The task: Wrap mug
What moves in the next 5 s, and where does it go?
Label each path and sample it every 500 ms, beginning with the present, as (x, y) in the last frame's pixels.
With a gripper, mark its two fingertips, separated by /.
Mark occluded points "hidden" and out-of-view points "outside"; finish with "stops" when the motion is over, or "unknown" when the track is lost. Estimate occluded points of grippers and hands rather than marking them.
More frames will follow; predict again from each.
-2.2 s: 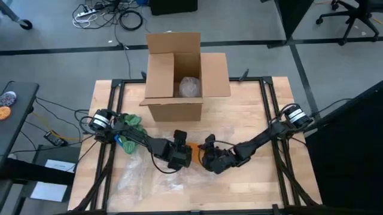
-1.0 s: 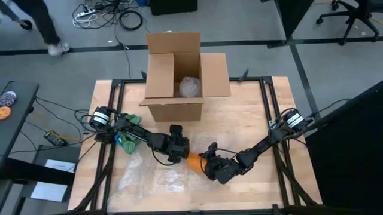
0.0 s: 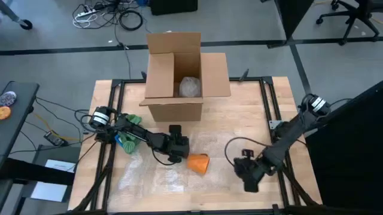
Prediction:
left gripper: (190, 154)/(187, 160) (190, 153)/(187, 159) (197, 149)/(194, 161) (208, 142)/(210, 155) (212, 147)/(215, 161) (214, 147)/(215, 161) (214, 150)/(215, 159) (215, 153)/(215, 159) (215, 154)/(215, 158) (212, 151)/(213, 156) (209, 149)/(210, 152)
right gripper: (234, 159)/(235, 168) (235, 178)/(237, 186) (232, 165)/(233, 174) (224, 153)/(224, 159) (218, 153)/(220, 159) (217, 159)/(218, 161) (236, 153)/(236, 157) (245, 145)/(243, 151) (240, 140)/(238, 146) (236, 136)/(235, 141) (235, 131)/(236, 135)

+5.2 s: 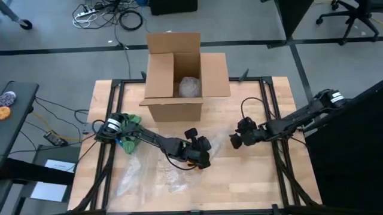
left gripper: (207, 148)/(208, 151) (207, 148)/(208, 151) (206, 147)/(207, 151) (205, 144)/(206, 148) (204, 145)/(205, 149) (203, 148)/(204, 153) (202, 152)/(202, 156) (201, 153)/(201, 157) (199, 154)/(199, 158) (199, 153)/(199, 158) (201, 151)/(202, 156)
right gripper: (235, 129)/(236, 133) (228, 121)/(229, 125) (225, 124)/(226, 127) (221, 132)/(222, 135) (217, 142)/(217, 145) (212, 150)/(212, 153) (206, 158)/(207, 161) (205, 155)/(206, 159) (204, 152)/(205, 156) (206, 151)/(206, 156) (210, 152)/(209, 159)

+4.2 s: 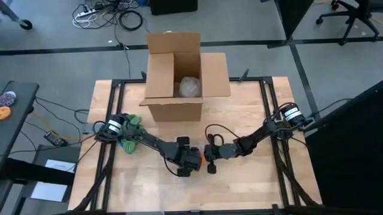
orange mug: (196, 158) (199, 158) (202, 157) (205, 157) (205, 157) (205, 158) stops
clear bubble wrap sheet: (181, 159) (183, 160) (185, 160) (187, 161) (187, 161) (188, 161) stops
left gripper: (198, 155)/(198, 159) (200, 153)/(200, 157) (202, 151)/(202, 155) (204, 149)/(205, 153) (205, 149)/(206, 153) (206, 149)/(206, 153) (206, 149)/(207, 154) stops
right gripper: (204, 150)/(205, 155) (208, 151)/(208, 157) (212, 152)/(211, 159) (215, 153)/(214, 162) (214, 153)/(213, 162) (212, 152)/(212, 161) (217, 152)/(215, 163) (221, 155)/(219, 165) (220, 156)/(220, 162) (216, 156)/(217, 160) (215, 156)/(216, 160)

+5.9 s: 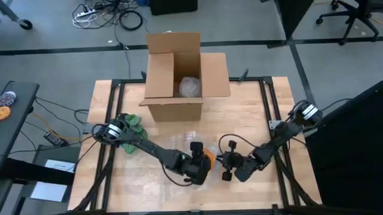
right gripper: (215, 156)/(216, 159) (216, 156)/(217, 159) (217, 156)/(218, 159) (217, 156)/(217, 159) (215, 157)/(215, 161) (221, 158)/(220, 161) (222, 154)/(222, 157) (216, 153)/(216, 157) (218, 155)/(218, 159) (226, 154)/(226, 158) (223, 152)/(223, 157)

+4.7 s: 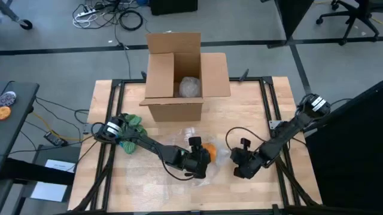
clear bubble wrap sheet: (194, 159) (193, 158) (196, 157) (198, 156) (203, 158) (202, 157) (202, 158) (204, 160) stops
left gripper: (209, 155)/(209, 159) (209, 154)/(209, 159) (210, 152)/(210, 159) (210, 150)/(211, 159) (215, 154)/(215, 164) (211, 152)/(212, 161) (212, 152)/(213, 161) (215, 153)/(215, 162) (217, 154)/(218, 163) (207, 154)/(207, 165) (197, 153)/(197, 166)
right gripper: (230, 152)/(230, 157) (218, 152)/(218, 156) (218, 150)/(218, 155) (217, 149)/(217, 153) (214, 150)/(214, 155) (211, 148)/(212, 153) (212, 150)/(213, 155) (213, 153)/(214, 157) (214, 155)/(215, 159) stops

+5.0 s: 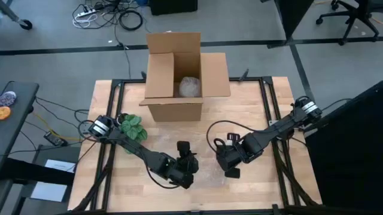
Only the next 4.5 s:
right gripper: (217, 154)/(218, 159) (217, 154)/(218, 159) (218, 155)/(218, 159) (219, 155)/(220, 160) (220, 156)/(220, 161) (223, 156)/(223, 161) (214, 162)/(215, 167) (221, 159)/(221, 164) (217, 160)/(218, 165) (217, 160)/(217, 165)

